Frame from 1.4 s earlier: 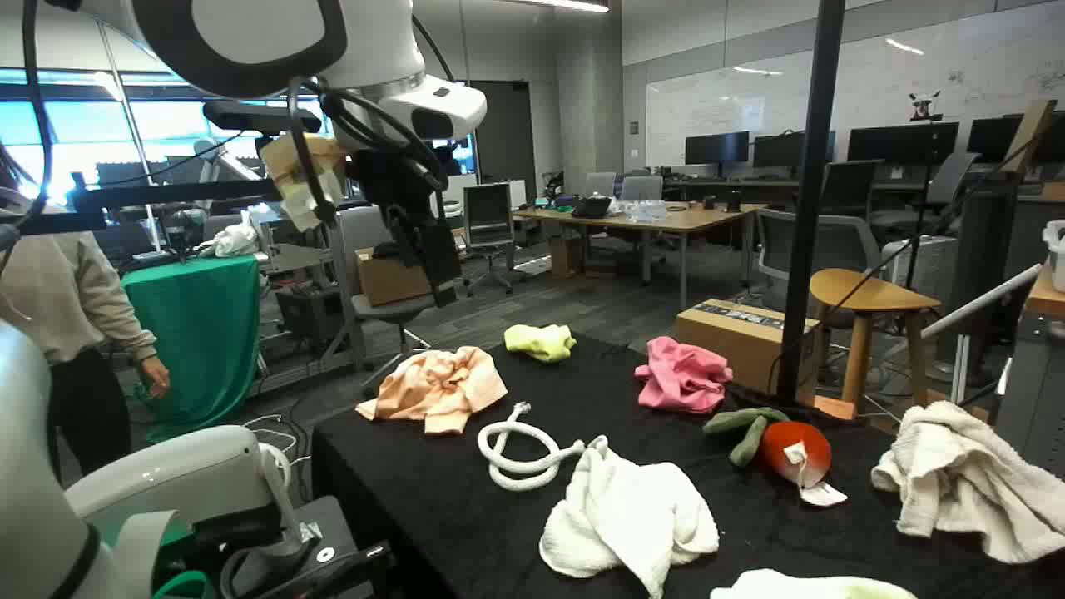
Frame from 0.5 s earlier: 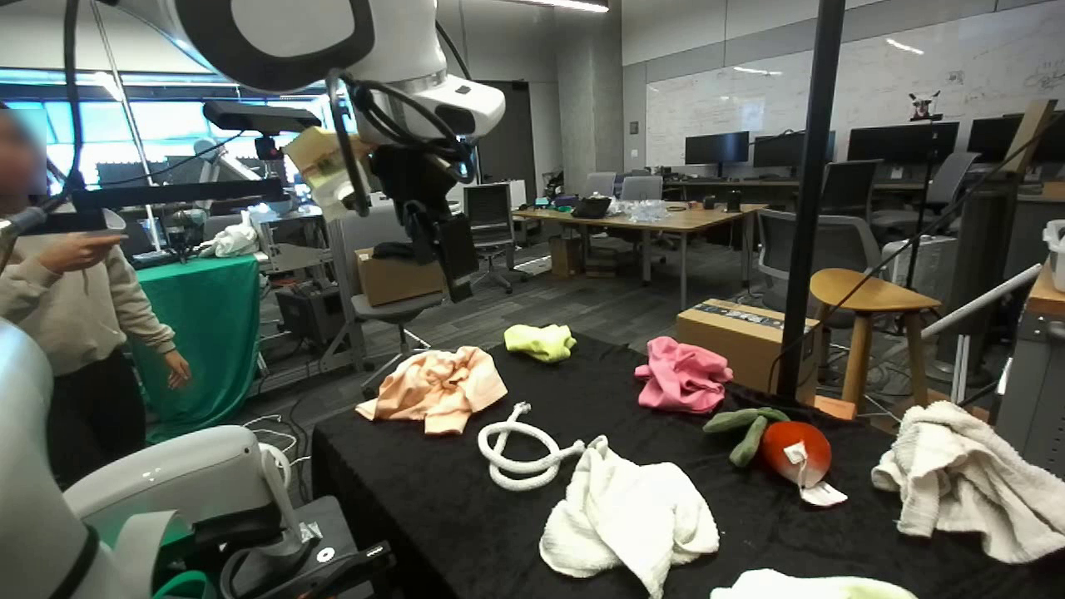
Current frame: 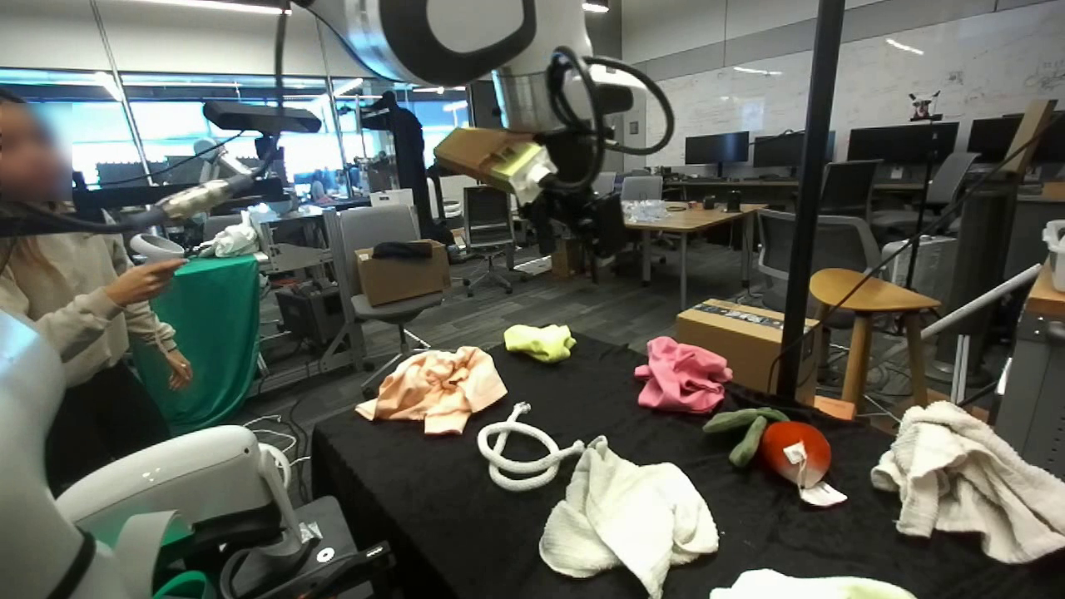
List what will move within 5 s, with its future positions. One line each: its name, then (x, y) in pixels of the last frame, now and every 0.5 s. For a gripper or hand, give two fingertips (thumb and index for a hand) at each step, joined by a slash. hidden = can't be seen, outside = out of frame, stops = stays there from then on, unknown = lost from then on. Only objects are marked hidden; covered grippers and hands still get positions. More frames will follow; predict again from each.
off-white textured towel: (972, 481) (972, 481) (972, 481) (972, 481) (972, 481) (972, 481) (972, 485) (973, 490) (973, 491) (965, 484) (946, 456)
white VR controller: (153, 258) (166, 298) (179, 337) (191, 376) (184, 404) (188, 415) (184, 435) (184, 432) (174, 419) (148, 399) hidden
hand on the left: (158, 263)/(186, 261) (168, 304)/(199, 304) (177, 345)/(212, 346) (186, 385)/(224, 388) (181, 414)/(220, 416) (183, 427)/(217, 432) outside outside (162, 429)/(196, 433) (136, 408)/(171, 416) outside
hand on the right: (170, 376)/(175, 389) outside outside outside (173, 373)/(180, 384) (173, 376)/(180, 387) (175, 375)/(181, 386) (174, 375)/(181, 387) (176, 374)/(184, 386) (188, 370)/(195, 382) (203, 367)/(210, 380)
gripper: (597, 280)/(549, 254) (709, 285)/(654, 262) (805, 319)/(744, 293) (889, 373)/(818, 338) (948, 424)/(860, 387) (978, 456)/(884, 418) (981, 478)/(888, 439) (1004, 505)/(924, 472) (962, 490)/(944, 482) (907, 465)/(905, 464) (901, 398)/(898, 397)

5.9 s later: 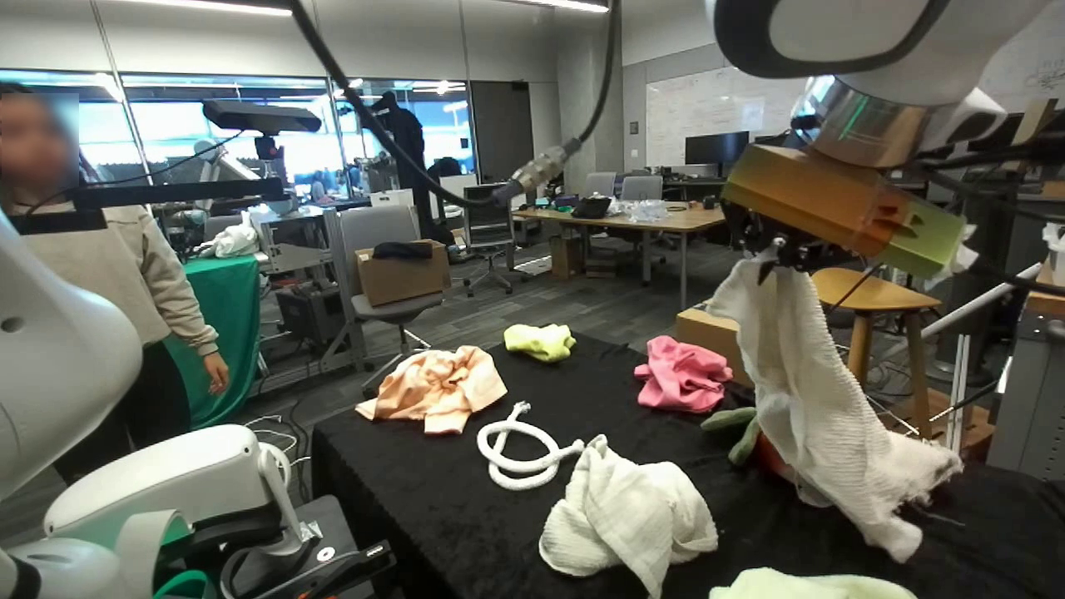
off-white textured towel: (824, 408) (744, 359) (673, 334) (668, 383) (690, 452) (688, 498) (692, 517) (694, 519) (691, 520) stops
white VR controller: hidden hidden (10, 188) (32, 229) (52, 276) hidden hidden (65, 261) (115, 275) (178, 293) (236, 310)
hand on the left: outside outside (10, 193)/(35, 196) (31, 233)/(62, 237) outside outside outside (63, 270)/(100, 276) (115, 282)/(149, 287) (179, 298)/(211, 301) (237, 313)/(267, 315)
hand on the right: (208, 381)/(213, 394) (203, 384)/(208, 398) (202, 382)/(207, 395) (201, 381)/(206, 394) (201, 381)/(206, 394) (203, 383)/(208, 396) (208, 379)/(211, 393) (207, 379)/(210, 391) (192, 384)/(197, 397) (174, 389)/(182, 404) (153, 396)/(163, 412)
gripper: (751, 277)/(748, 276) (701, 191)/(699, 190) (648, 58)/(645, 58) (647, 154)/(646, 154) (676, 304)/(674, 303) (664, 413)/(663, 412) (640, 474)/(637, 472) (676, 461)/(635, 431) (699, 363)/(632, 339) (662, 325)/(605, 313) (665, 334)/(614, 321)

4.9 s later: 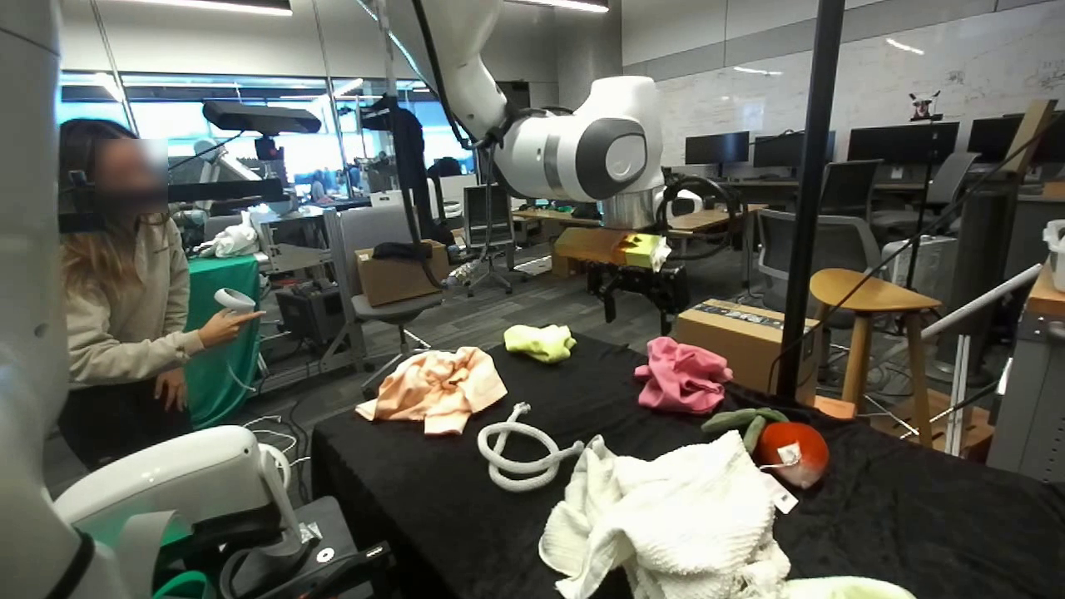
pink cloth: (682, 376) (682, 376) (682, 376) (682, 376) (683, 377) (684, 378) (683, 380) (680, 375) (675, 348) (667, 339) (656, 372)
white VR controller: (233, 308) (253, 321) (265, 331) (270, 338) (271, 344) (268, 345) (256, 331) (236, 303) hidden (91, 257) (45, 265)
hand on the left: (235, 311)/(265, 313) (254, 326)/(282, 327) (268, 336)/(296, 335) (273, 343)/(301, 342) (273, 349)/(297, 351) (270, 350)/(289, 355) (257, 334)/(275, 339) (225, 297)/(241, 299) (162, 267)/(178, 270) (88, 262)/(106, 265) (40, 270)/(57, 275)
hand on the right: (158, 394)/(168, 411) (135, 405)/(146, 419) (136, 410)/(148, 423) (136, 411)/(148, 423) outside outside outside (151, 400)/(161, 415) (166, 393)/(176, 408) (177, 392)/(185, 405) (181, 392)/(189, 406)
gripper: (663, 332)/(612, 320) (673, 340)/(626, 327) (673, 351)/(629, 338) (671, 354)/(629, 342) (688, 364)/(645, 353) (688, 371)/(656, 363) (672, 373)/(667, 372) (669, 357)/(667, 357) (669, 304)/(666, 304) (666, 287)/(663, 287) (654, 318)/(651, 317)

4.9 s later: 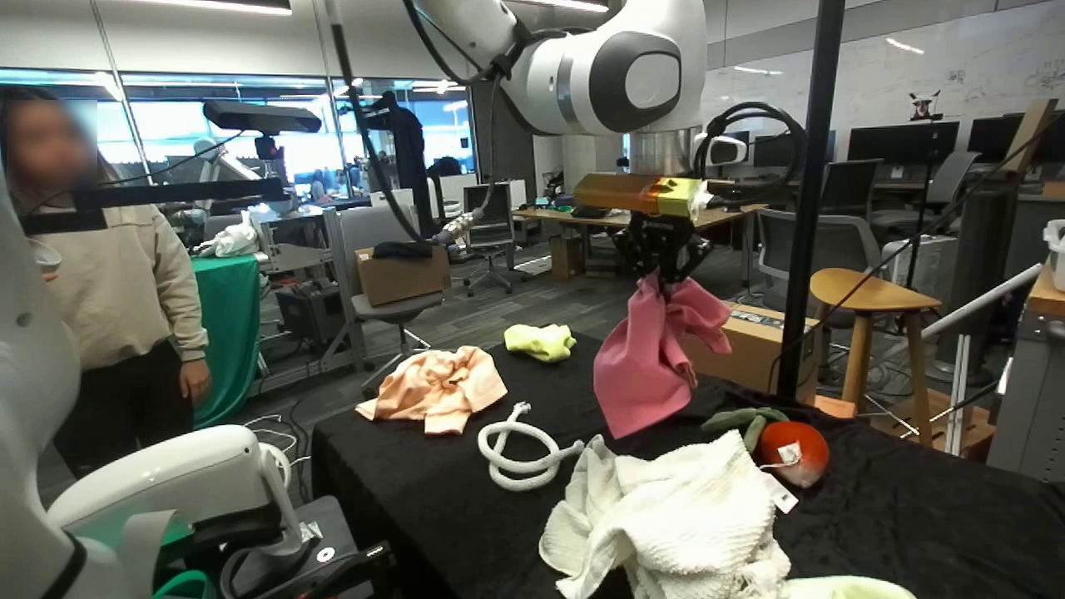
off-white textured towel: (686, 522) (686, 533) (687, 546) (694, 569) stops
pink cloth: (656, 353) (658, 423) (667, 490) (709, 534) (709, 526) stops
white VR controller: (45, 265) hidden hidden hidden (65, 295) (89, 267) (123, 272) (119, 280) (107, 287) (95, 294) (99, 295)
hand on the left: (40, 270)/(57, 275) outside outside outside outside (79, 272)/(110, 279) (118, 278)/(151, 286) (112, 287)/(144, 294) (104, 294)/(138, 299) (96, 301)/(132, 303) (101, 302)/(136, 302)
hand on the right: (181, 393)/(190, 406) (180, 392)/(188, 405) (178, 391)/(186, 404) (178, 389)/(185, 401) (178, 391)/(186, 404) (179, 392)/(186, 405) (184, 386)/(191, 398) (175, 387)/(182, 399) (129, 396)/(138, 409) (83, 405)/(94, 419) (63, 409)/(75, 424)
gripper: (658, 304)/(656, 304) (641, 384)/(639, 383) (677, 474)/(674, 471) (723, 578)/(722, 574) (733, 556)/(718, 527) (759, 436)/(709, 395) (686, 348)/(640, 328) (608, 364)/(570, 343) (568, 401)/(524, 381) (528, 449)/(480, 429) (495, 446)/(446, 432)

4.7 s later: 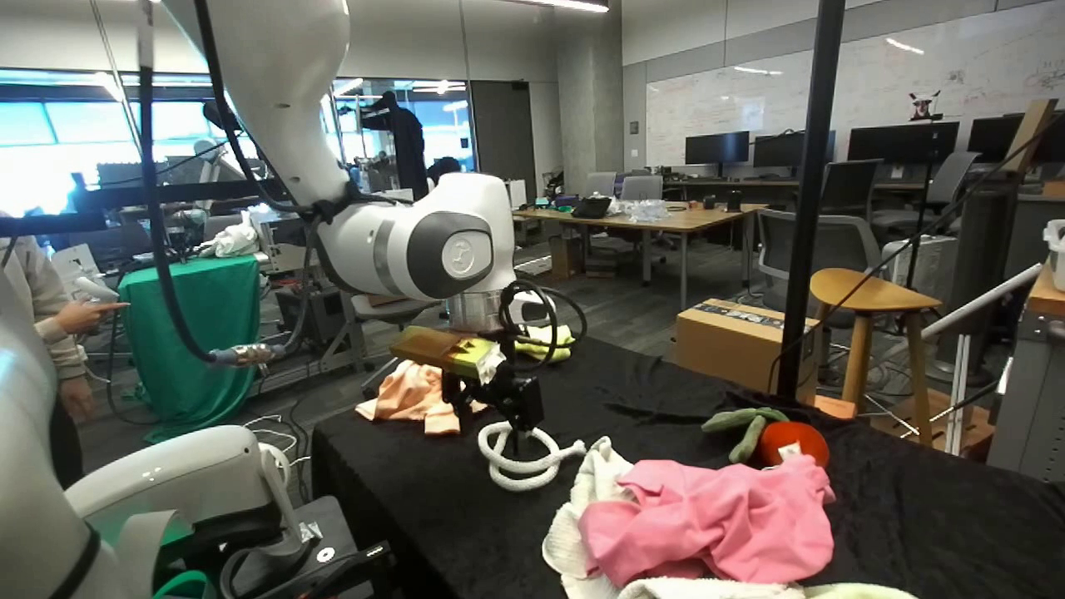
white VR controller: (91, 296) (102, 294) (112, 293) (115, 296) (122, 298) (123, 303) (121, 305) (120, 306) (119, 311) stops
hand on the left: (93, 303)/(130, 304) (105, 301)/(140, 301) (115, 300)/(148, 298) (118, 301)/(150, 299) (126, 304)/(156, 301) (128, 308)/(158, 307) (126, 309)/(156, 309) (125, 312)/(155, 311) (123, 318)/(153, 316) stops
gripper: (517, 451)/(467, 433) (487, 443)/(437, 432) (488, 436)/(437, 433) (495, 425)/(445, 426) (493, 426)/(445, 428) (503, 425)/(455, 427) (517, 431)/(469, 433) (534, 431)/(485, 436) (542, 433)/(492, 439) (543, 441)/(493, 447) (540, 447)/(510, 450)

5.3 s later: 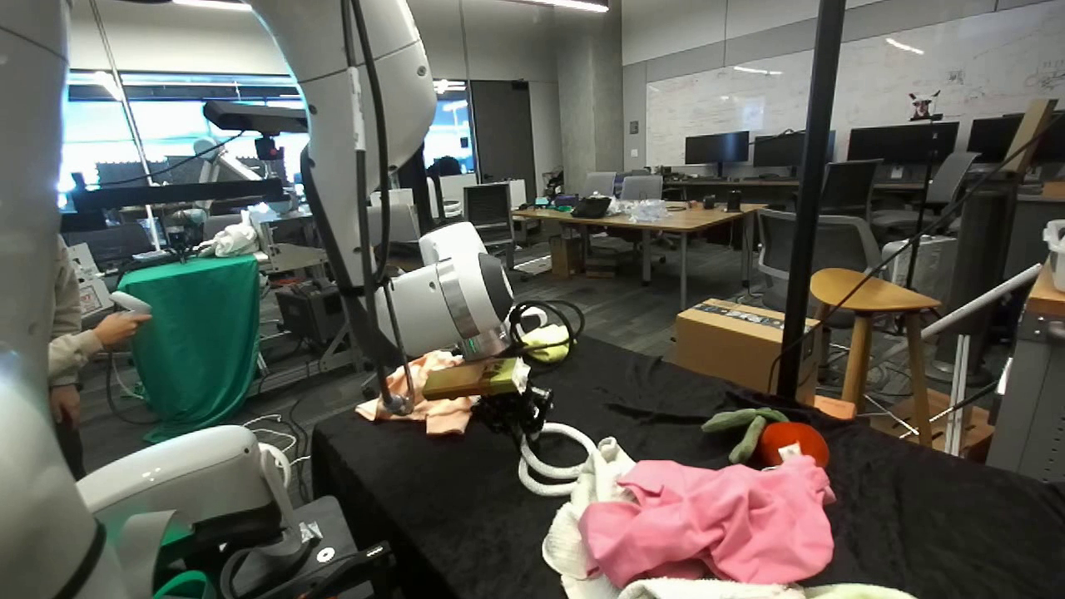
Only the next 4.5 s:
white rope: (557, 456) (563, 456) (572, 454) (597, 432) (627, 425) (656, 439) (666, 481) (662, 509) (665, 506) (668, 502)
white VR controller: (128, 310) (124, 307) (105, 295) (75, 279) (49, 281) (40, 289) hidden hidden hidden (80, 278)
hand on the left: (126, 313)/(151, 316) (120, 312)/(146, 315) (100, 299)/(131, 301) (70, 284)/(100, 287) (38, 289)/(60, 293) (28, 295)/(55, 298) outside outside outside (77, 285)/(113, 283)
hand on the right: (55, 416)/(68, 429) (57, 416)/(70, 429) (63, 413)/(75, 426) (74, 408)/(84, 421) (79, 408)/(91, 420) (78, 403)/(91, 416) (81, 404)/(92, 416) (85, 403)/(98, 415) (94, 404)/(108, 415) (102, 404)/(118, 416)
gripper: (534, 449)/(525, 450) (539, 452)/(536, 452) (554, 448)/(552, 448) (590, 416)/(587, 416) (626, 408)/(623, 408) (665, 427)/(661, 427) (698, 497)/(694, 496) (691, 537)/(688, 535) (721, 530)/(691, 515) (743, 456)/(679, 438)

